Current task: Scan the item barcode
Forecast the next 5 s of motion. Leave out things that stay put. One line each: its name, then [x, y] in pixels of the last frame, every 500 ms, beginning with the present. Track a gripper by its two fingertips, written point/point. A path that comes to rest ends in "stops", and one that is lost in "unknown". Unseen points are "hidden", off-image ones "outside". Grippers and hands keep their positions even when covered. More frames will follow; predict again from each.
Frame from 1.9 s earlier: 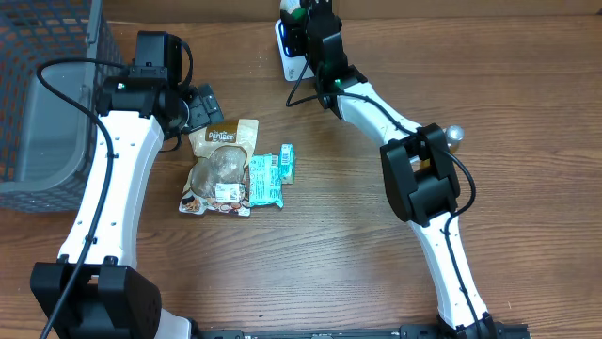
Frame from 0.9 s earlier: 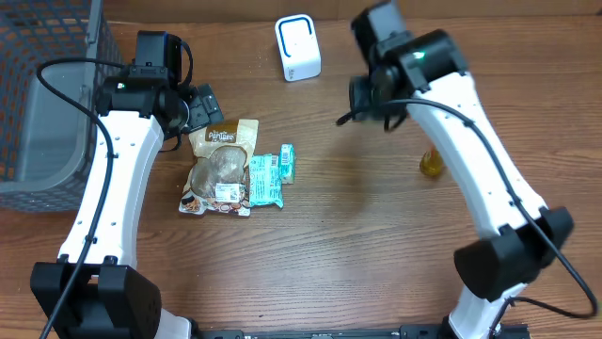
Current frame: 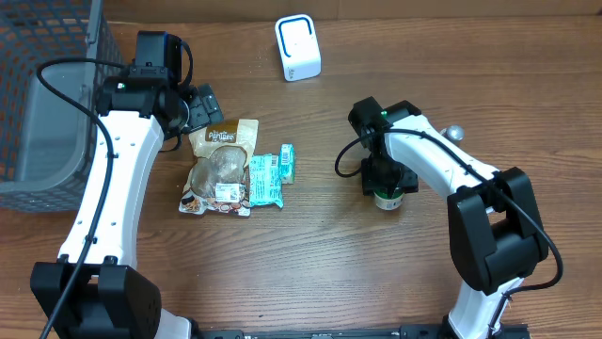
white jar with green lid: [388, 192] [389, 192] [390, 192] [390, 192] [413, 196] [426, 199] [424, 199] hidden hidden hidden hidden
robot's right gripper: [377, 193]/[404, 191] [373, 190]/[418, 187] [350, 164]/[366, 165] [361, 194]/[363, 194] [394, 195]/[397, 195] [399, 194]/[403, 194] [341, 176]/[352, 180] [305, 179]/[321, 181] [295, 179]/[320, 181] stops

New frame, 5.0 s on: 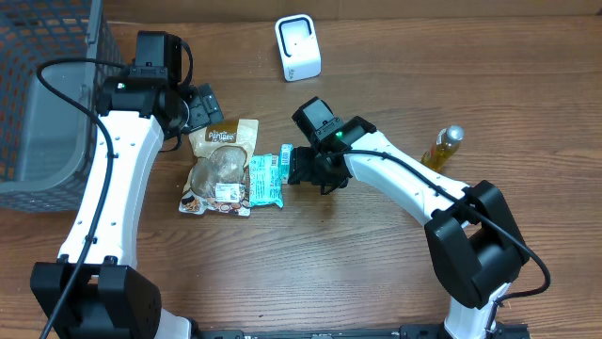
robot's right gripper: [294, 176]/[322, 179] [277, 149]/[304, 152] [280, 152]/[309, 155] [281, 151]/[312, 154] [282, 151]/[311, 154] [278, 152]/[306, 155] [271, 157]/[299, 159] [271, 157]/[299, 159] [275, 160]/[298, 162] [281, 161]/[293, 162] [285, 161]/[290, 161]

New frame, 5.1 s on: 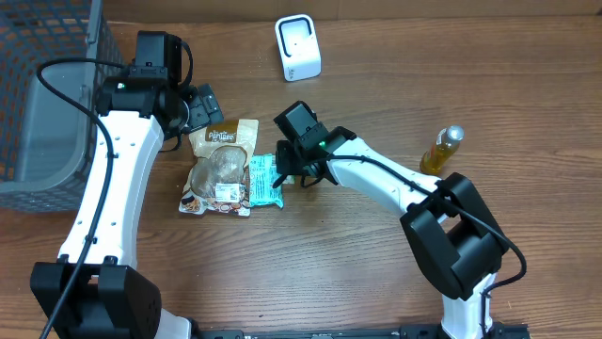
small teal tissue pack: [288, 164] [313, 167] [325, 171] [326, 172] [326, 172] [326, 172] [325, 172] [320, 172] [315, 172] [309, 172] [309, 172]
robot's right gripper: [287, 162]/[292, 162] [315, 162]/[320, 162] [324, 170]/[332, 170] [321, 169]/[337, 169] [334, 149]/[347, 150] [345, 159]/[354, 161] [336, 165]/[346, 167] [334, 167]/[344, 168] [331, 167]/[343, 169] [327, 168]/[340, 170] [323, 166]/[336, 168]

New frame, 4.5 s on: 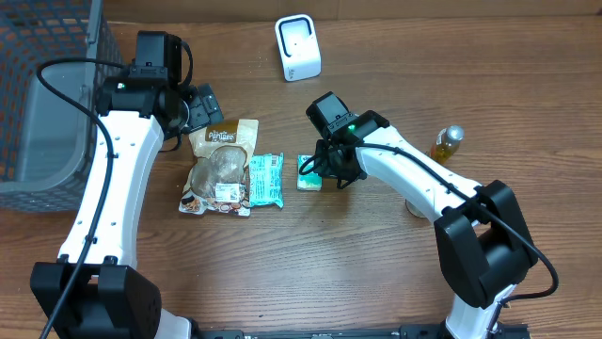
robot's right gripper: [327, 168]/[340, 170] [323, 166]/[336, 168] [318, 163]/[335, 166] [312, 162]/[332, 165] [298, 156]/[339, 162] [298, 157]/[340, 162] [298, 157]/[340, 162] [299, 157]/[339, 161] [308, 157]/[330, 159] [311, 158]/[331, 161] [314, 166]/[331, 169]

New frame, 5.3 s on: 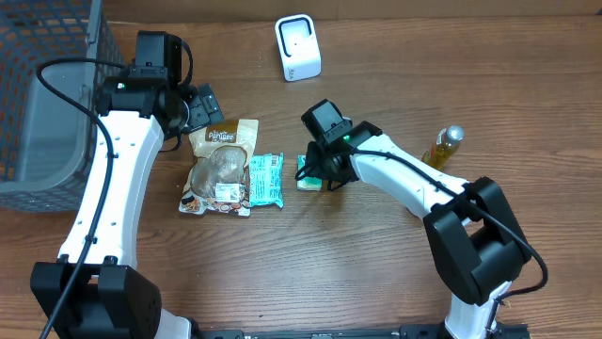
robot's right gripper: [313, 167]/[330, 171] [313, 172]/[323, 174] [311, 171]/[329, 175] [314, 170]/[329, 173] [316, 172]/[326, 174] [316, 167]/[331, 170] [316, 170]/[330, 173] [315, 176]/[328, 178] [319, 178]/[320, 178] [319, 172]/[319, 172] [321, 173]/[321, 173]

